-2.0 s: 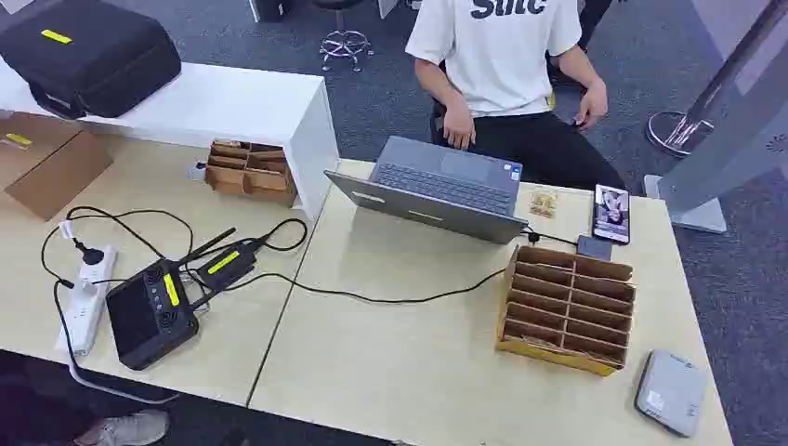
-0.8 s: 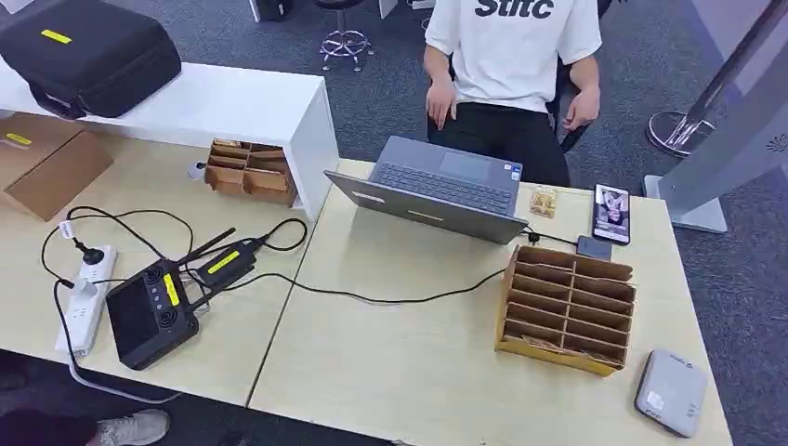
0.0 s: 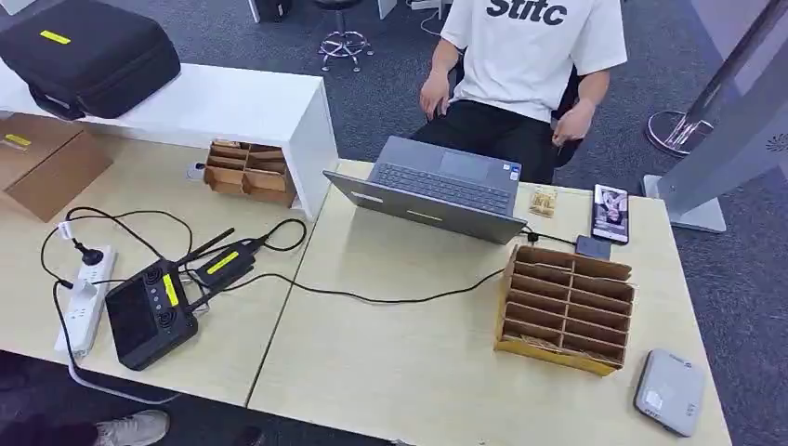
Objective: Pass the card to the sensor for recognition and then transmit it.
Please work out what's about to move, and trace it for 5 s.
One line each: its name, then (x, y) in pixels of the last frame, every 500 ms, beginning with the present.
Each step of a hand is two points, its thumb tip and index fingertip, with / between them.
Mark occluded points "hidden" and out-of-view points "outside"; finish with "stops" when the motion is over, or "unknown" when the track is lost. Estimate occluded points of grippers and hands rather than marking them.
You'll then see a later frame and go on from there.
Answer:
gold printed card: (543, 201) (543, 201) (543, 201) (543, 201) (543, 201) (543, 201) (559, 171) (603, 47) (609, 33) (662, 72) (721, 146)
robot hand: outside outside outside (751, 128)/(786, 92) (672, 35)/(739, 18) (613, 27)/(687, 0) (579, 43)/(653, 0) (589, 47)/(643, 0) (609, 39)/(625, 12) (660, 75)/(673, 54) (718, 147)/(731, 132)
human hand on the left: (443, 112)/(431, 120) (451, 111)/(440, 121) (455, 123)/(444, 133) (461, 126)/(450, 136) (462, 122)/(451, 133) (521, 177)/(526, 185) (554, 163)/(565, 166) (589, 44)/(602, 32) (585, 52)/(593, 38) (506, 86)/(506, 88) (468, 112)/(466, 121)
human hand on the right: (555, 134)/(554, 144) (563, 126)/(564, 134) (568, 127)/(570, 137) (571, 122)/(573, 132) (571, 116)/(575, 126) (571, 128)/(574, 137) (574, 138)/(576, 147) (576, 138)/(579, 147) (577, 133)/(580, 143) (569, 130)/(572, 140) (564, 131)/(567, 142)

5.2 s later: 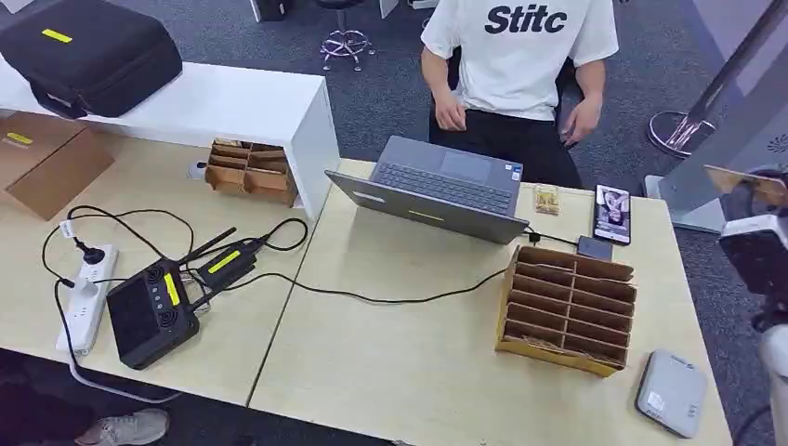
gold printed card: (746, 185) (756, 242) (766, 299) (779, 342) (775, 369) (747, 371) (714, 363) (711, 338) (714, 271) (646, 160) (522, 87)
robot hand: (742, 186)/(757, 172) (757, 245)/(770, 229) (771, 304)/(783, 286) (784, 330)/(786, 314) outside (756, 375)/(762, 354) (717, 369)/(725, 345) (715, 343)/(722, 321) (713, 275)/(719, 258) (646, 164)/(652, 145) (526, 92)/(531, 67)
human hand on the left: (464, 120)/(462, 129) (465, 124)/(463, 135) (467, 129)/(464, 140) (467, 130)/(465, 142) (468, 129)/(465, 141) (468, 128)/(465, 139) (468, 128)/(465, 139) (469, 128)/(465, 139) (467, 129)/(464, 140) (474, 117)/(472, 129) (491, 86)/(493, 108)

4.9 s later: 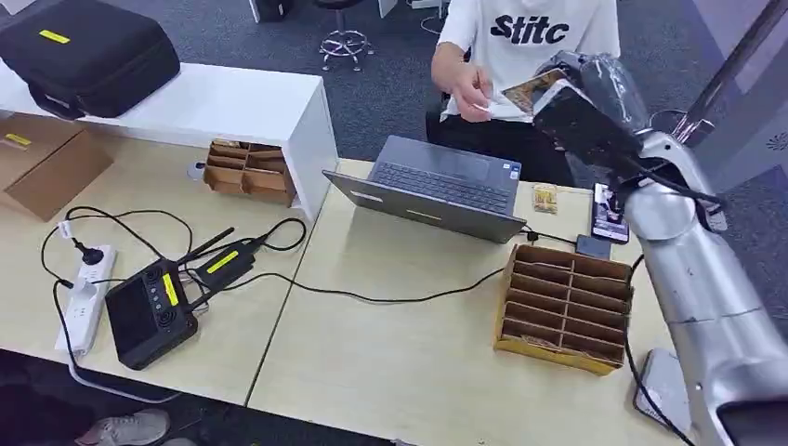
gold printed card: (538, 91) (502, 83) (499, 82) (470, 97) (349, 167) (375, 174) (496, 191) (544, 198) stops
robot hand: (543, 96)/(545, 71) (504, 89)/(512, 64) (498, 93)/(503, 64) (514, 101)/(531, 49) (601, 121)/(675, 13) (634, 181)/(685, 74) (628, 217)/(665, 117) (613, 244)/(644, 162) (598, 260)/(632, 195) (613, 254)/(655, 173) (646, 251)/(690, 166)
human hand on the left: (490, 91)/(488, 106) (483, 84)/(490, 107) (477, 84)/(483, 102) (452, 96)/(454, 111) (357, 157)/(346, 163) (382, 167)/(372, 173) (490, 182)/(494, 189) (543, 196)/(562, 204) (565, 218)/(593, 229) (595, 245)/(611, 258) (561, 172)/(582, 174)

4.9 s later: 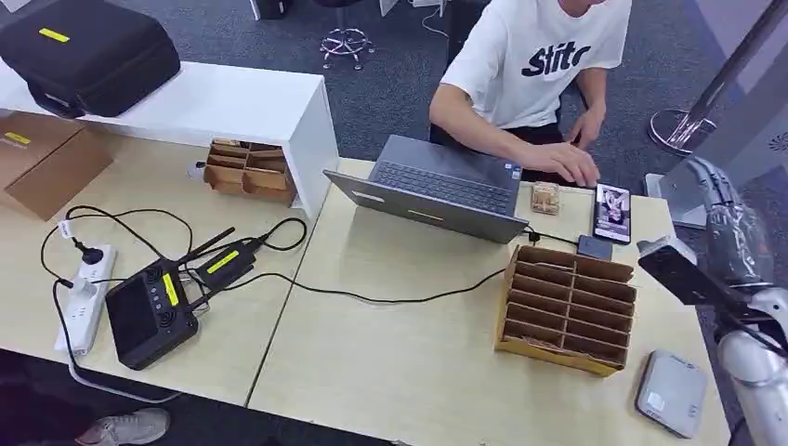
robot hand: (640, 245)/(685, 160) (661, 276)/(694, 190) (655, 298)/(676, 216) (627, 311)/(650, 231) (598, 324)/(623, 246) (598, 311)/(630, 235) (597, 302)/(632, 228) (597, 299)/(631, 229) (601, 298)/(636, 229) (606, 297)/(645, 229) (608, 294)/(643, 233)
human hand on the left: (576, 180)/(598, 182) (532, 163)/(547, 166) (532, 173)/(546, 177) (530, 170)/(544, 174) (527, 168)/(542, 171) stops

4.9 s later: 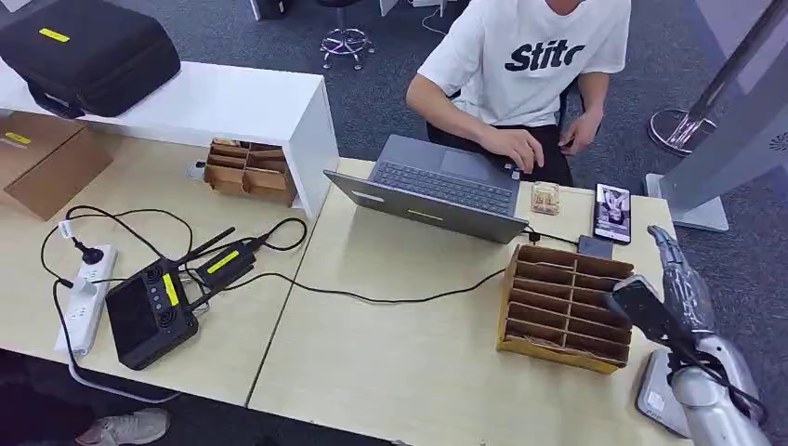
gold printed card: (606, 269) (605, 266) (610, 271) (636, 249) (638, 204) (595, 159) (572, 156) (555, 187) (548, 200) stops
cardboard divider box: (568, 308) (568, 307) (566, 312) (585, 311) stops
robot hand: (607, 297)/(649, 228) (612, 283)/(622, 255) (614, 280)/(614, 264) (648, 255)/(642, 241) (652, 209)/(649, 191) (601, 165)/(604, 144) (582, 166)/(595, 138) (603, 203)/(675, 131) (665, 255)/(776, 228) outside outside
human hand on the left: (527, 165)/(542, 168) (527, 165)/(540, 169) (529, 166)/(543, 170) (575, 229)/(595, 238) (572, 215)/(593, 223) (574, 185)/(579, 159) (558, 157)/(566, 168) (550, 190)/(564, 196) (549, 205)/(568, 212) stops

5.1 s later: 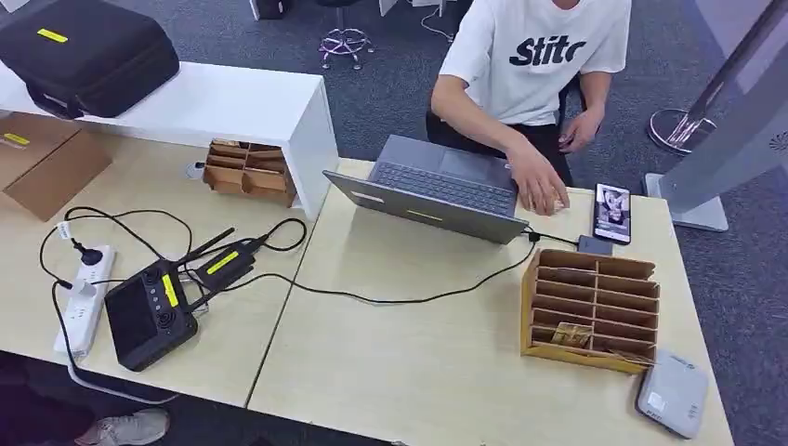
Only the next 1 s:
human hand on the left: (548, 201)/(568, 206) (521, 156)/(515, 169) (494, 154)/(483, 166)

